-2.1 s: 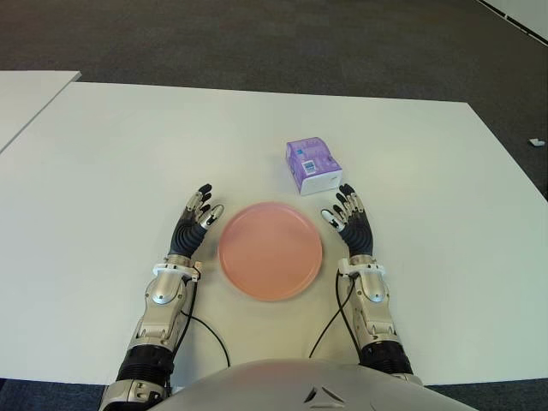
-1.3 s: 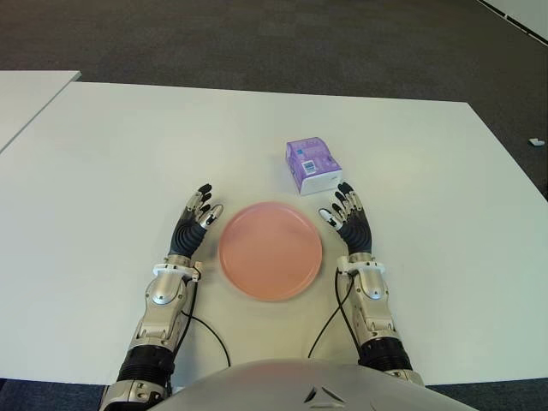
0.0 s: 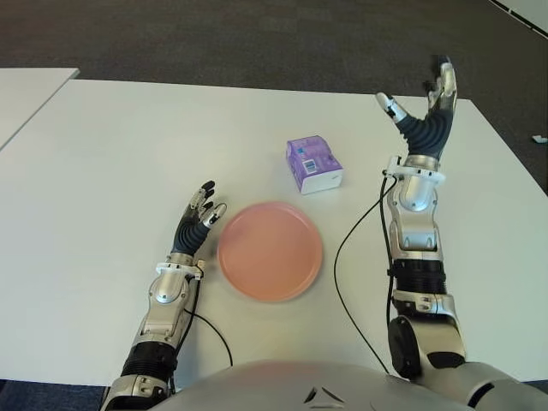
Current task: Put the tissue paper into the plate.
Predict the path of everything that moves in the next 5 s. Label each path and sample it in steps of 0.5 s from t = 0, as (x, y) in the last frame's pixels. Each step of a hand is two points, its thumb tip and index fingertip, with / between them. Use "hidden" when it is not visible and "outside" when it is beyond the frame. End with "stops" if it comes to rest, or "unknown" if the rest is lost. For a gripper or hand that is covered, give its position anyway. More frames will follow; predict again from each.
right robot hand: (378, 95)/(445, 58) (330, 67)/(389, 7) (284, 121)/(300, 63) (279, 160)/(275, 113) (298, 171)/(291, 129) (310, 165)/(309, 125) (320, 159)/(324, 121) (321, 165)/(325, 128) (318, 166)/(321, 128) (313, 172)/(311, 132) (308, 174)/(306, 134)

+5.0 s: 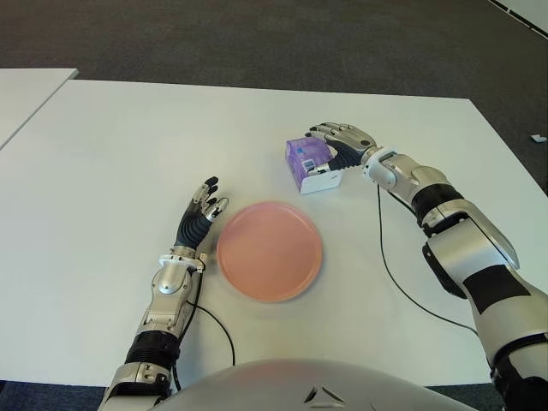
purple tissue pack: (313, 165) (313, 165) (314, 165) (318, 163) (321, 161) (323, 159) (319, 160) (307, 165) (308, 180) (322, 197) (330, 202)
right robot hand: (308, 174)/(306, 134) (308, 179)/(304, 140) (313, 183)/(307, 145) (319, 183)/(315, 146) (324, 183)/(323, 147) (325, 182)/(325, 146) (322, 184)/(322, 146) (312, 192)/(306, 153) (322, 209)/(302, 167) (344, 225)/(316, 183) (353, 229)/(324, 188)

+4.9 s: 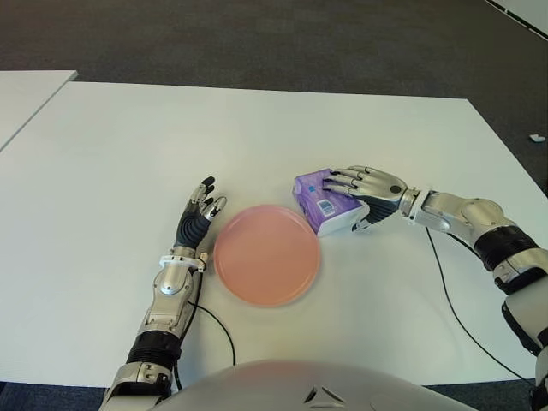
right robot hand: (353, 229)/(323, 187) (358, 235)/(329, 191) (358, 235)/(329, 193) (355, 226)/(327, 182) (347, 210)/(317, 159) (345, 209)/(313, 149) (347, 219)/(315, 159) (345, 227)/(313, 174) (343, 230)/(314, 184) stops

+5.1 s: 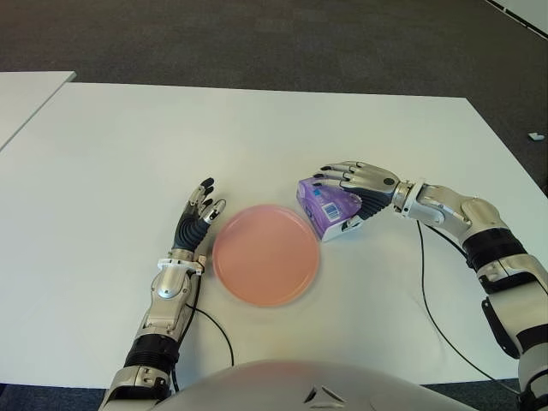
right robot hand: (342, 229)/(313, 183) (341, 229)/(313, 185) (339, 230)/(312, 187) (337, 232)/(310, 188) (334, 235)/(309, 189) (332, 238)/(308, 190) (330, 238)/(307, 189) (328, 236)/(307, 187) (326, 234)/(309, 186) (319, 226)/(318, 179) (317, 222)/(322, 176)

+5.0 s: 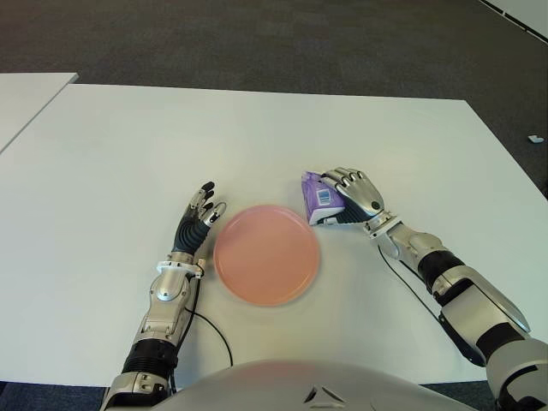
purple tissue pack: (325, 198) (325, 197) (325, 196) (331, 172) (330, 133) (307, 145) (280, 186) (267, 216) (264, 229) (261, 241) (261, 247)
right robot hand: (317, 222)/(322, 176) (317, 221)/(324, 176) (318, 220)/(324, 176) (320, 197)/(330, 153) (316, 165)/(333, 111) (296, 183)/(310, 120) (280, 226)/(277, 159) (273, 252)/(260, 188) (269, 262)/(255, 202) (265, 271)/(250, 217) (270, 277)/(235, 223)

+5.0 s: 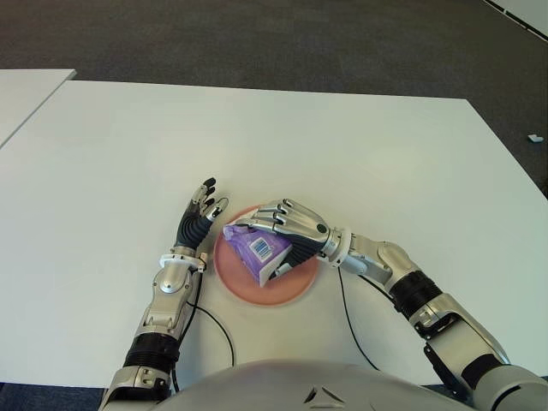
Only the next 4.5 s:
right robot hand: (270, 277)/(235, 223) (268, 287)/(237, 223) (272, 272)/(246, 202) (275, 257)/(256, 181) (300, 229)/(290, 149) (338, 192)/(341, 110) (341, 195)/(358, 137) (344, 197)/(375, 165) (341, 198)/(372, 178) (336, 200)/(362, 182)

